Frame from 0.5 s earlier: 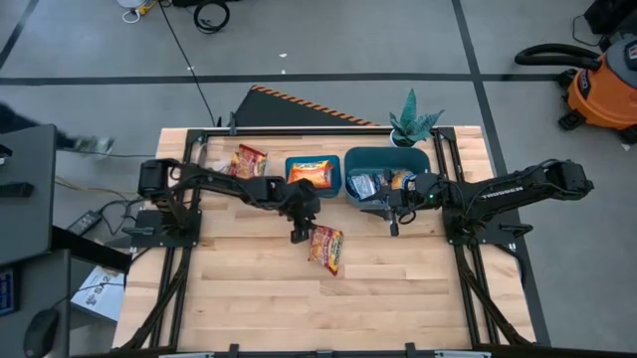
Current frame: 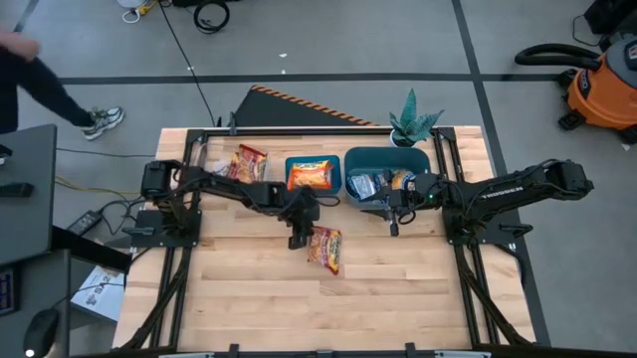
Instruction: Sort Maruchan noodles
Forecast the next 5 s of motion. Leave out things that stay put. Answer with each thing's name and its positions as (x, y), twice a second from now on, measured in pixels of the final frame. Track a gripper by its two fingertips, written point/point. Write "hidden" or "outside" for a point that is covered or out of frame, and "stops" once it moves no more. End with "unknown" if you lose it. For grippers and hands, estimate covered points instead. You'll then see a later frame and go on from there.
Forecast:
red and yellow noodle packet: (324, 249) (294, 217) (263, 185) (225, 151) (224, 161) (217, 171) stops
robot's left gripper: (313, 227)/(313, 233) (307, 224)/(307, 225) (275, 182)/(276, 182) (215, 145)/(215, 145) (205, 165)/(206, 165) (198, 174)/(207, 177) (250, 167)/(257, 177) (266, 195)/(270, 206) (261, 193)/(263, 204) (256, 188)/(258, 195) (252, 177)/(255, 183)
robot's right gripper: (360, 211)/(359, 202) (360, 211)/(359, 202) (360, 211)/(359, 202) (359, 211)/(358, 203) (359, 211)/(358, 202) (359, 211)/(358, 202) (361, 207)/(361, 198) (379, 204)/(378, 195) (393, 188)/(393, 181) (402, 183)/(402, 176) (401, 180)/(402, 172)

